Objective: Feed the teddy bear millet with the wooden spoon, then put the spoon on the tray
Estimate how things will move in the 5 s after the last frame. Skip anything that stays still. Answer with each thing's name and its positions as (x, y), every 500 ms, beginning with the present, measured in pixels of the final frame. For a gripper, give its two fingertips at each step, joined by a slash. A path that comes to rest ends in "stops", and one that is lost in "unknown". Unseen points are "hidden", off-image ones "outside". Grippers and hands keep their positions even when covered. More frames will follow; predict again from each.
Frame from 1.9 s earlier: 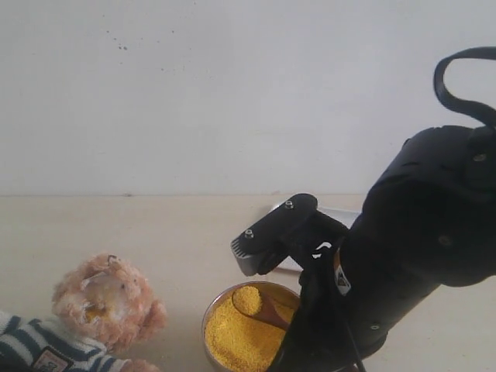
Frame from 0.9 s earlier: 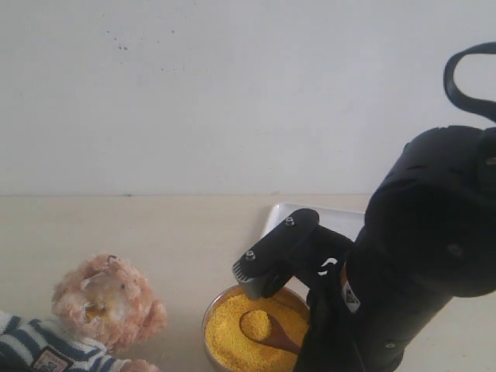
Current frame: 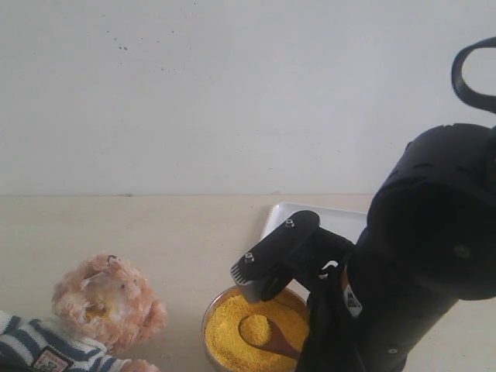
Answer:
wooden spoon: (309, 358) (256, 345) (202, 331) (149, 318) (148, 312) (148, 306) (146, 300) (142, 299) (138, 297) (140, 300) (145, 301)
robot's right gripper: outside (299, 367)/(309, 351) (217, 353)/(228, 336) (162, 330)/(172, 315) (160, 324)/(167, 309) (163, 310)/(165, 294) (169, 315)/(169, 299) (155, 311)/(155, 295) (149, 302)/(147, 286) (151, 302)/(149, 287) (169, 305)/(166, 290)

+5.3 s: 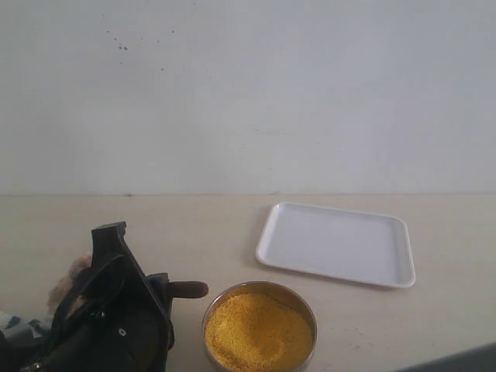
wooden spoon: (143, 293) (138, 281) (204, 282) (251, 289) (267, 305) (283, 322) (286, 335) (284, 342) stops
robot's right gripper: (162, 296)/(159, 282) (156, 283)/(152, 269) (219, 266)/(224, 250) (303, 281)/(306, 265) (326, 299)/(326, 284) (335, 306)/(334, 291) (334, 316)/(332, 301) (322, 331)/(321, 316) (313, 353)/(314, 337) (309, 359)/(311, 344) (305, 364)/(308, 349)

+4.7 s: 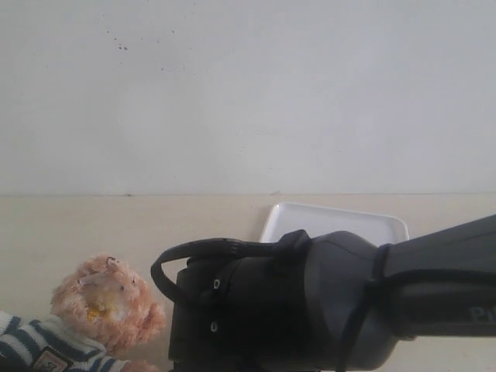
wooden spoon: (283, 345) (285, 342) (296, 341) (305, 346) (291, 357) (275, 361) (254, 328) (266, 326) (274, 326) (232, 323) (154, 334)
robot's right gripper: (309, 360)/(311, 345) outside/(304, 358) (310, 356)/(318, 343) (322, 362)/(330, 348) outside/(314, 362) outside/(298, 368) (265, 353)/(276, 341) (291, 356)/(302, 345) (301, 361)/(312, 349) (257, 330)/(268, 317) (167, 357)/(178, 341)

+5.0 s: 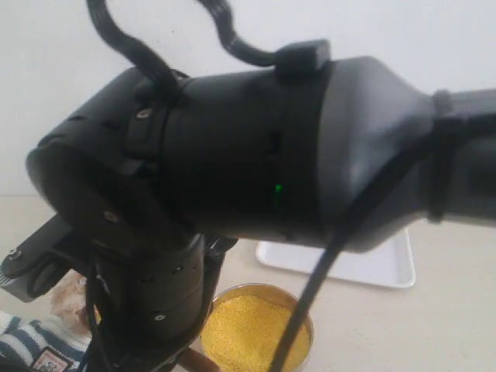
wooden spoon: (149, 335) (147, 313) (146, 309) (139, 304) (132, 301) (134, 300) (145, 291) (154, 281) (160, 280) (156, 282) (170, 294)
robot's right gripper: (164, 357)/(175, 342) (161, 326)/(171, 312) (162, 328)/(169, 312) (169, 314)/(171, 298) (151, 316)/(150, 300) (151, 313)/(150, 297) (164, 298)/(164, 283) (177, 287)/(176, 273) (183, 284)/(182, 269) (176, 289)/(175, 274) (193, 306)/(192, 291)

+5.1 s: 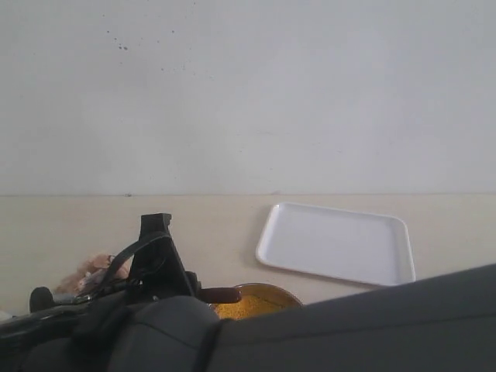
wooden spoon: (172, 296) (248, 275) (266, 302) (298, 300) (339, 291) (367, 270) (361, 260) (355, 250) (351, 243) stops
robot's right gripper: (194, 305)/(193, 290) (242, 291)/(245, 276) (268, 342)/(276, 326) (313, 322)/(322, 310) (354, 317)/(366, 312) (370, 289)/(381, 287) (335, 247)/(344, 247) (352, 252)/(361, 251) (345, 260)/(368, 258) (345, 233)/(373, 230) (394, 223)/(394, 223)

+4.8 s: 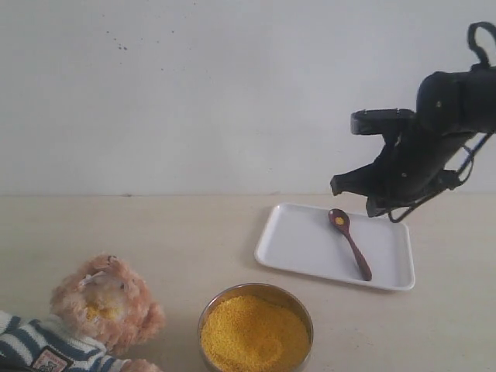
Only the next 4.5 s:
teddy bear in striped sweater: (84, 329) (84, 329) (84, 329) (84, 329) (84, 329) (84, 329) (84, 329) (84, 325) (85, 318) (84, 330)
robot's left gripper: outside outside outside outside outside outside outside outside outside/(57, 370) outside
robot's right gripper: (370, 211)/(373, 211) (451, 280)/(452, 280) outside outside outside outside outside stops

